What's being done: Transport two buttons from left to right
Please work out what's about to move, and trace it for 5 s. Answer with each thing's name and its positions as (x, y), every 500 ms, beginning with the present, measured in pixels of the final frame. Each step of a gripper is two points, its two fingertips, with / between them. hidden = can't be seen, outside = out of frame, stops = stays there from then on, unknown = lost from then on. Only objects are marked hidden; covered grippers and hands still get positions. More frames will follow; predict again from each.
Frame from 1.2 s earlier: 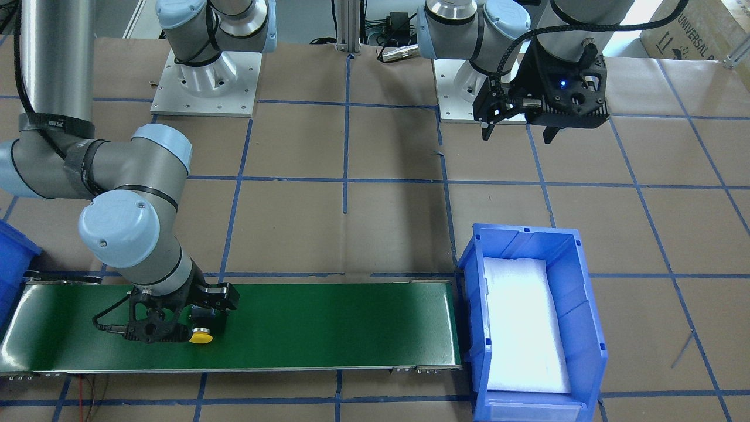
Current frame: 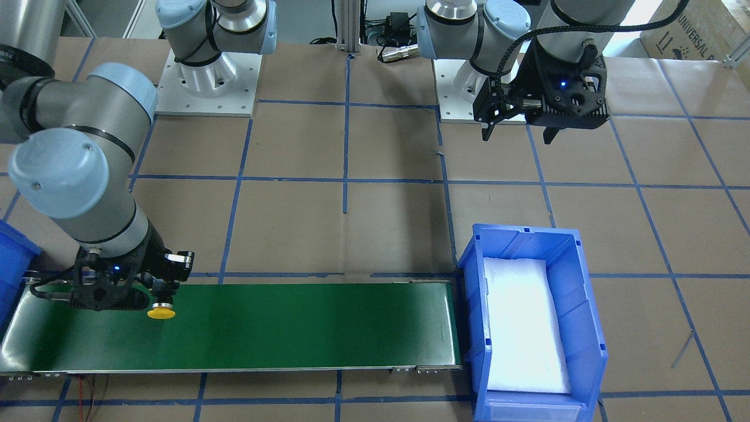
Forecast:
robot's right gripper: (176, 284)/(153, 283) (40, 245)/(13, 247) outside outside outside outside outside outside outside outside outside

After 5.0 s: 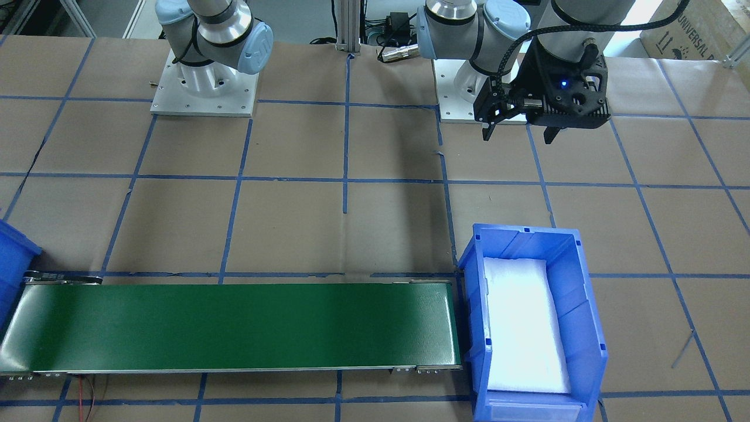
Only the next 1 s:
robot's right gripper: outside (76, 198)/outside (139, 185)/(65, 194)

